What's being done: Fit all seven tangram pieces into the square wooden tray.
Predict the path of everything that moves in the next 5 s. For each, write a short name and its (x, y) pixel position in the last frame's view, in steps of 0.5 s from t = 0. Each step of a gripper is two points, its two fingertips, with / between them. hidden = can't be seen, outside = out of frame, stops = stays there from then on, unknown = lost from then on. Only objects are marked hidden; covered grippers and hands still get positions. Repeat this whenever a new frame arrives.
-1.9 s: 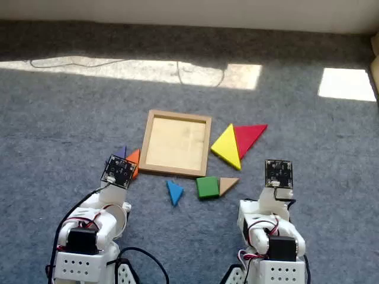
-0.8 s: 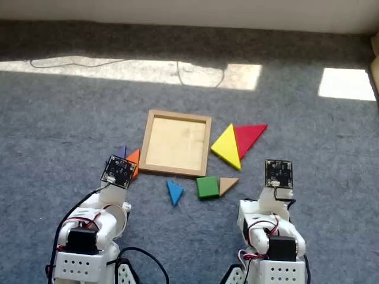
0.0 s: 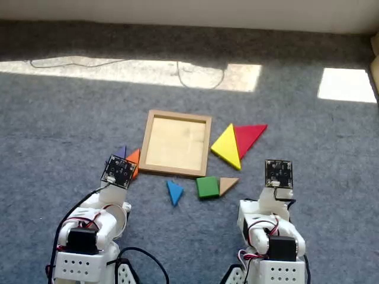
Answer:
large red triangle: (247, 137) (247, 137) (247, 137) (247, 137) (247, 137) (246, 138) (249, 143) (253, 151) (259, 159) stops
right gripper: (261, 207)/(266, 208) (263, 206)/(269, 207) (272, 193)/(278, 195) (268, 151)/(276, 156) (246, 127)/(266, 141) (235, 125)/(263, 146) (235, 133)/(265, 147) (238, 141)/(268, 148) (248, 138)/(278, 146) (253, 133)/(285, 140) (253, 136)/(285, 142)

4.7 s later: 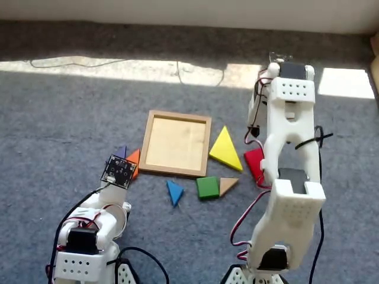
right gripper: (254, 132)/(287, 138) (252, 139)/(283, 144) (249, 146)/(280, 149) (247, 153)/(277, 155) (244, 155)/(274, 157) (245, 155)/(272, 156) (246, 154)/(271, 156) (248, 143)/(274, 146) (242, 160)/(271, 162) (243, 154)/(271, 159) (244, 152)/(271, 159)

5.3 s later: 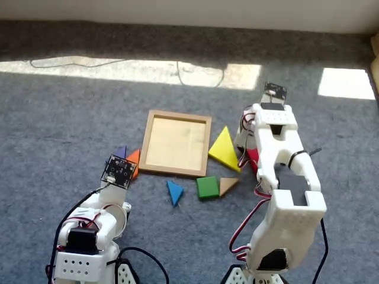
large red triangle: (260, 157) (260, 157) (260, 157) (260, 156) (260, 156) (260, 156) (260, 156) (258, 155) (256, 155) (253, 155) (212, 147)
right gripper: (246, 151)/(272, 158) (247, 150)/(271, 157) (248, 151)/(271, 156) (243, 140)/(270, 144) (236, 139)/(266, 142) (241, 144)/(269, 148) (246, 149)/(272, 154) (245, 149)/(269, 153) (243, 149)/(267, 152) (242, 149)/(265, 150) (200, 144)/(223, 143)

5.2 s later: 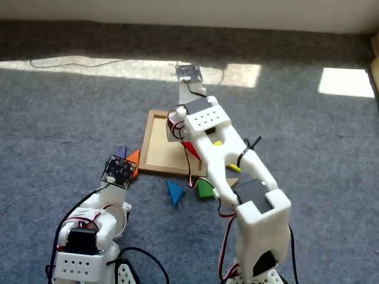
large red triangle: (197, 145) (195, 147) (198, 150) (201, 152) (203, 153) (209, 157) stops
large yellow triangle: (224, 150) (224, 150) (228, 150) (233, 151) (234, 152) (240, 155) (242, 156) (243, 158) (243, 158) (244, 160) (244, 162)
square wooden tray: (176, 143) (176, 143) (182, 144) (188, 146) (188, 147) (192, 150) stops
green square: (207, 187) (207, 187) (209, 191) (210, 193) (209, 194) (209, 199) (208, 201) stops
right gripper: (185, 142)/(208, 140) (182, 142)/(206, 141) (184, 145)/(211, 142) (184, 144)/(214, 138) (184, 132)/(214, 128) (198, 142)/(224, 136) (209, 146)/(236, 139) (221, 149)/(248, 142) (230, 155)/(257, 145) (231, 165)/(258, 153) (228, 168)/(255, 157)

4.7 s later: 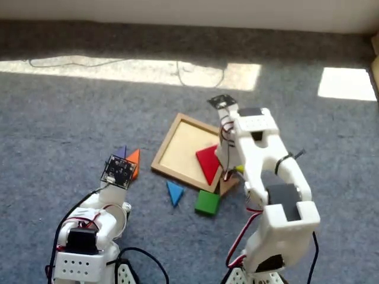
large red triangle: (211, 159) (208, 157) (207, 156) (206, 156) (204, 154) (203, 153) stops
large yellow triangle: (244, 162) (244, 162) (244, 162) (244, 161) (243, 161) (244, 159) (244, 158) (245, 158) (245, 158) (246, 159) (250, 151)
square wooden tray: (195, 152) (192, 151) (191, 150) (189, 150) (187, 149) (185, 148) (183, 148) stops
right gripper: (229, 169)/(256, 156) (227, 167)/(255, 157) (226, 165)/(254, 156) (225, 164)/(254, 156) (224, 163)/(254, 155) (224, 161)/(253, 153) (223, 159)/(253, 151) (225, 158)/(253, 150) (228, 158)/(253, 150) (230, 159)/(253, 150) (231, 150)/(252, 141)

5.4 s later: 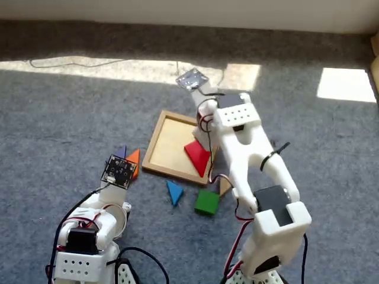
right gripper: (213, 146)/(232, 134) (189, 142)/(204, 125) (187, 146)/(200, 127) (189, 151)/(200, 131) (185, 145)/(200, 127) (192, 143)/(209, 125) (206, 140)/(226, 125) (211, 155)/(232, 140) (206, 186)/(227, 168) (202, 217)/(221, 195) (200, 227)/(218, 199)

